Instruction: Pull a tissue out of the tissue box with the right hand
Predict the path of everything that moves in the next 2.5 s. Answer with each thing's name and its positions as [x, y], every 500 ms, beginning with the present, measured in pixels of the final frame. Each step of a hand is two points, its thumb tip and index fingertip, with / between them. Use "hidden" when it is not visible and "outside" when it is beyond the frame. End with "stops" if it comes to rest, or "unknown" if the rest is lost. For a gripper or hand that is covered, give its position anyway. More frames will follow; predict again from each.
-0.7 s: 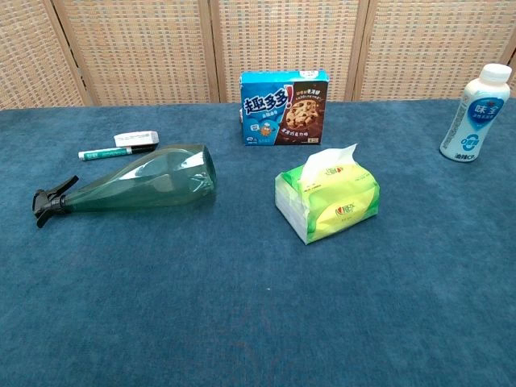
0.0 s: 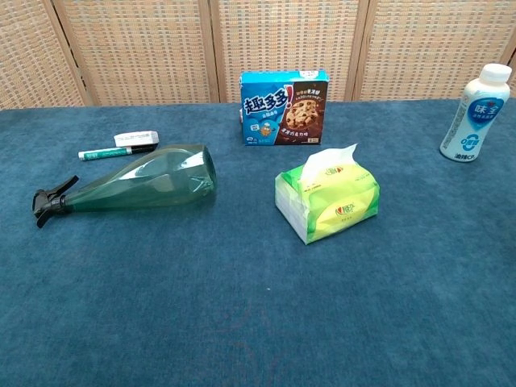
white tissue sheet: [327, 160] [327, 160] [327, 160] [327, 160] [326, 114] [326, 56]
right robot hand: outside [417, 134]/[375, 84] [351, 159]/[329, 134] [336, 164]/[332, 151] outside outside

